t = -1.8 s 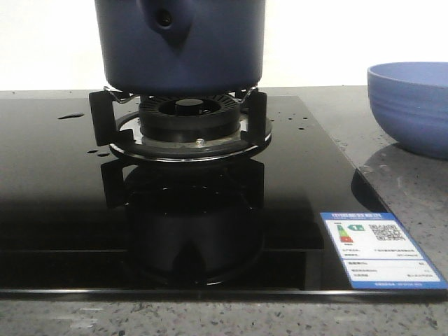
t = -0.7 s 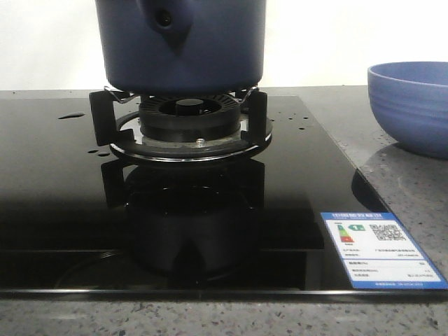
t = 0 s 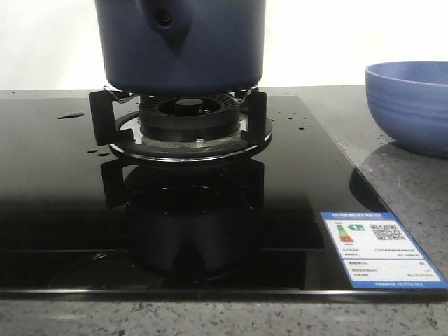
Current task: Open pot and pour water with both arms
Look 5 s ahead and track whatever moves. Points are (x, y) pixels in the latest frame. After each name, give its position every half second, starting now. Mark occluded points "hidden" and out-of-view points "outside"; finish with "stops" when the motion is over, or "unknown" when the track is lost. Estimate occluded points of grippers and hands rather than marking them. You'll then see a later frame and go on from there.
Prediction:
light blue bowl: (432, 108) (396, 8) hidden hidden hidden hidden hidden hidden hidden hidden hidden

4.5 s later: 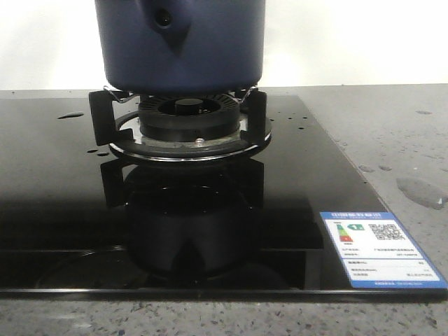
light blue bowl: hidden hidden (441, 89) (446, 104) stops

